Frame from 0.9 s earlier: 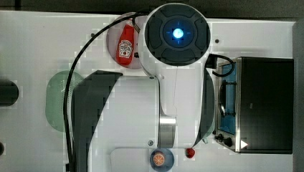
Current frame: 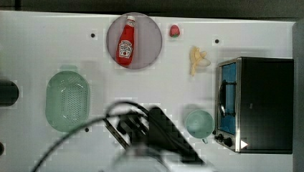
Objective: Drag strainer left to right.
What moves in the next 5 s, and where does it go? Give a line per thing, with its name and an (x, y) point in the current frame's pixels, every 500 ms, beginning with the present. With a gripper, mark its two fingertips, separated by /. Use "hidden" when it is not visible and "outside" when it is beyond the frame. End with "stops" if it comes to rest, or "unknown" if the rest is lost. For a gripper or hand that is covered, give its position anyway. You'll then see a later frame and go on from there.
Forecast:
green oval strainer: (68, 101) (68, 101) (68, 101) (68, 101) (68, 101) (70, 101) (74, 99) (85, 99) (108, 102) (127, 101) (150, 98)
gripper: (163, 153)/(137, 121) (93, 124)/(77, 101) (58, 125)/(49, 102) (62, 115)/(60, 95) (81, 114)/(80, 95) (86, 111)/(86, 92) (90, 110)/(91, 91) (102, 111)/(103, 92) (123, 113)/(124, 93) (142, 111)/(143, 93) (162, 109)/(164, 90)

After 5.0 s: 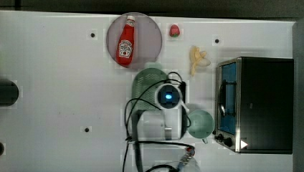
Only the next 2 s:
green oval strainer: (153, 98) (165, 101) (171, 102) stops
gripper: (165, 109)/(166, 90) (181, 115)/(183, 96) (175, 112)/(173, 92) (167, 114)/(159, 91) (177, 122)/(161, 93)

